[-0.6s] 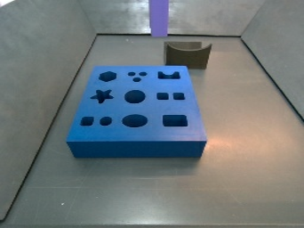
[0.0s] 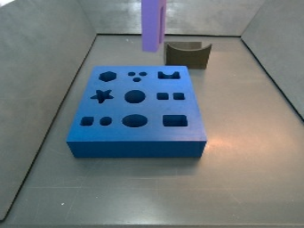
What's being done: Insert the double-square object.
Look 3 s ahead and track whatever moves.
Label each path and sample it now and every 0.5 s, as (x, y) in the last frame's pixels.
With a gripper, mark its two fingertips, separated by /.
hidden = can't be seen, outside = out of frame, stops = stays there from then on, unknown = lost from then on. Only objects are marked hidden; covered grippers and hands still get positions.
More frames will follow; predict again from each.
purple double-square peg: (154, 16) (152, 31) (156, 44) (161, 57) (167, 67) (171, 73) (174, 74)
robot gripper: outside (164, 18)/(145, 13) (165, 34)/(152, 29) (166, 51)/(160, 45) (169, 64)/(168, 56) (173, 70)/(171, 63) (177, 72)/(175, 65)

